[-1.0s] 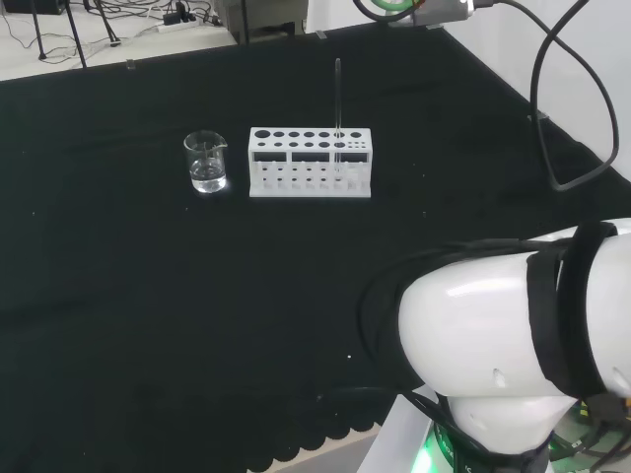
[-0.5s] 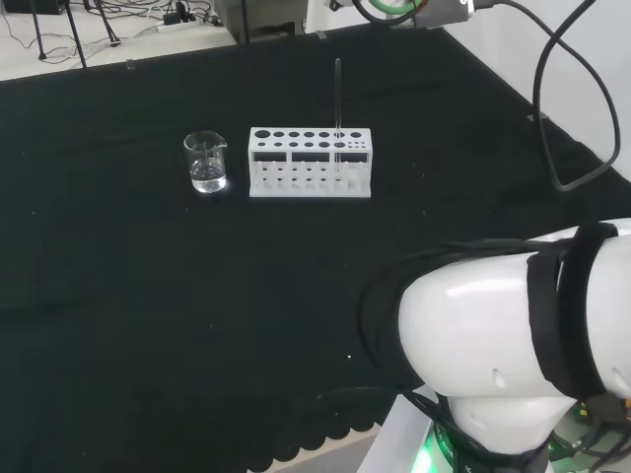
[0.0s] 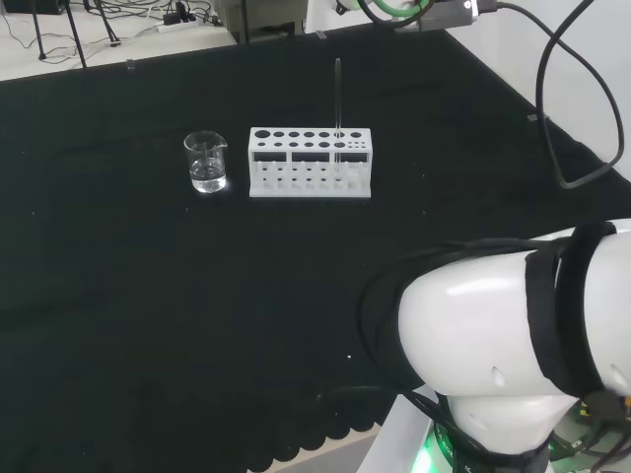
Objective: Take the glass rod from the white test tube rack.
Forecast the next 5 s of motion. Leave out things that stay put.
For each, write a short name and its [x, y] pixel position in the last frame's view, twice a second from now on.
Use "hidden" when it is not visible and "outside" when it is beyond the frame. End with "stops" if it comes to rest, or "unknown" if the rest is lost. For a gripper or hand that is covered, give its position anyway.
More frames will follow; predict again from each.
robot's hand: outside outside outside outside outside outside outside [319, 6] [327, 40] [331, 57] [332, 70]

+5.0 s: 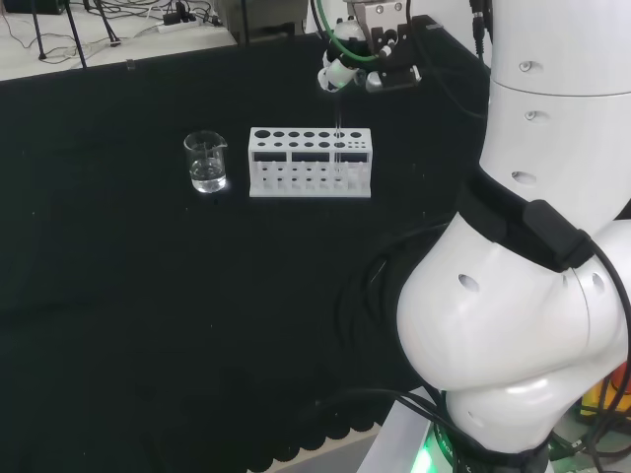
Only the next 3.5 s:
clear glass rod: [338, 119] [338, 119] [336, 119] [337, 119] [339, 114] [337, 97] [341, 69] [347, 50]
robot's hand: [332, 70] [350, 83] [345, 84] [337, 81] [337, 73] [347, 67] [353, 18] [363, 4]

